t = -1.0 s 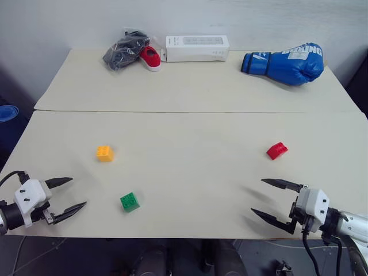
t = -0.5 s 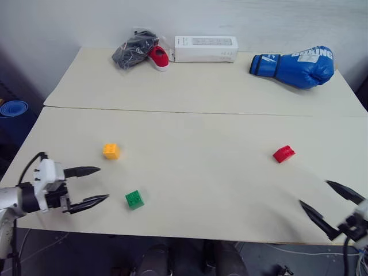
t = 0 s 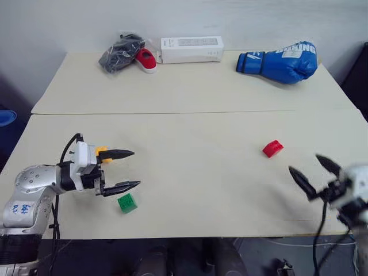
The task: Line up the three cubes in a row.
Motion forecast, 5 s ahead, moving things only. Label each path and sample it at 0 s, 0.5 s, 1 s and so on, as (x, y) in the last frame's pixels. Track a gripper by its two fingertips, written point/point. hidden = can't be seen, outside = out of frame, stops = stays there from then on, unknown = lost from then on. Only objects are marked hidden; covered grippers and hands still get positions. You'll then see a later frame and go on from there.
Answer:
red cube: (273, 149) (279, 151) (248, 159) (227, 172) (228, 172) (229, 173) stops
green cube: (127, 203) (131, 202) (128, 203) (130, 202) (130, 202) (132, 201) (133, 201) (172, 178) (189, 174) (193, 173) (196, 172)
yellow cube: (103, 155) (106, 153) (102, 155) (105, 154) (105, 153) (107, 153) (109, 152) stops
left gripper: (135, 153)/(141, 182) (144, 156)/(149, 185) (144, 156)/(149, 185) (141, 161)/(146, 190) (137, 170)/(143, 195) (134, 181)/(141, 203) (132, 193)/(139, 210) (173, 170)/(176, 185) (160, 164)/(166, 180) (111, 158)/(124, 177) (56, 161)/(79, 175)
right gripper: (316, 155)/(289, 166) (288, 143)/(273, 150) (246, 151)/(242, 164) (223, 165)/(224, 178) (231, 167)/(233, 187) (242, 171)/(243, 199) (253, 175)/(254, 210) (269, 172)/(264, 206) (266, 169)/(260, 202) (253, 161)/(247, 195) (240, 158)/(234, 192)

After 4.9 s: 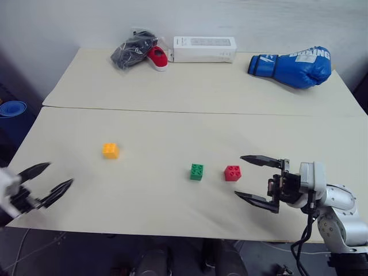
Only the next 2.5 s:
yellow cube: (110, 151) (109, 151) (109, 151) (123, 153) (148, 167) (152, 171)
left gripper: (51, 163)/(74, 179) (77, 152)/(100, 159) (97, 146)/(119, 148) (128, 146)/(135, 157) (157, 162)/(156, 174) (157, 159)/(154, 179)
right gripper: (240, 157)/(234, 191) (239, 161)/(232, 195) (239, 165)/(233, 198) (247, 167)/(240, 200) (258, 169)/(250, 204) (262, 168)/(254, 202)

